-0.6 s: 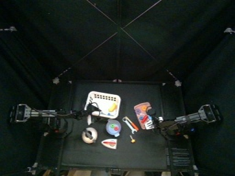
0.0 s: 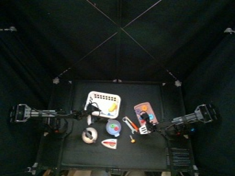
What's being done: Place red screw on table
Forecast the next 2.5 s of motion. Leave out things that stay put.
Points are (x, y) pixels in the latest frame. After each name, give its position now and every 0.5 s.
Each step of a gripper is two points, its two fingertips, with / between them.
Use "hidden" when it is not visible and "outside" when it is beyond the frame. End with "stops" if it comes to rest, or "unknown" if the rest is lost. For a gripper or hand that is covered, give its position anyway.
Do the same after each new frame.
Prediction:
yellow-headed screw: (133, 140) (130, 140) (128, 140) (128, 140) (130, 140) (131, 140)
robot's right gripper: (137, 133)/(140, 132) (135, 136)/(137, 135) (134, 136)/(137, 135) (133, 136)/(135, 135) stops

